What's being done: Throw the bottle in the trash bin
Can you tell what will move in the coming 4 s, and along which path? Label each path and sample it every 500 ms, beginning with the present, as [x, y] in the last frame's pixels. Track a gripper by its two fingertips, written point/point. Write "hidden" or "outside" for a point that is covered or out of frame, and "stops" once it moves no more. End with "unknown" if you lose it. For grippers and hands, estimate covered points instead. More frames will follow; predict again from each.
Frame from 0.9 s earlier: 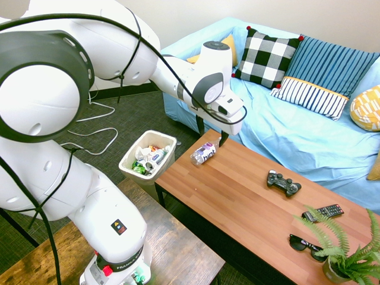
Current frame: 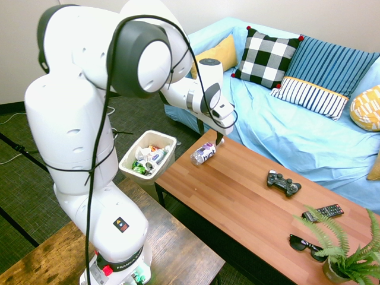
clear plastic bottle with purple and white label: [205, 153] [205, 153] [205, 153] [206, 153] [192, 149] [165, 142] [147, 143] [144, 149] [144, 149]
gripper: [219, 144]/[205, 135] [218, 146]/[205, 138] [216, 155]/[204, 147] [215, 158]/[204, 150] [214, 156]/[206, 150] [187, 133]/[180, 131] [152, 143]/[145, 143] [153, 147]/[147, 147] [153, 147]/[146, 147]

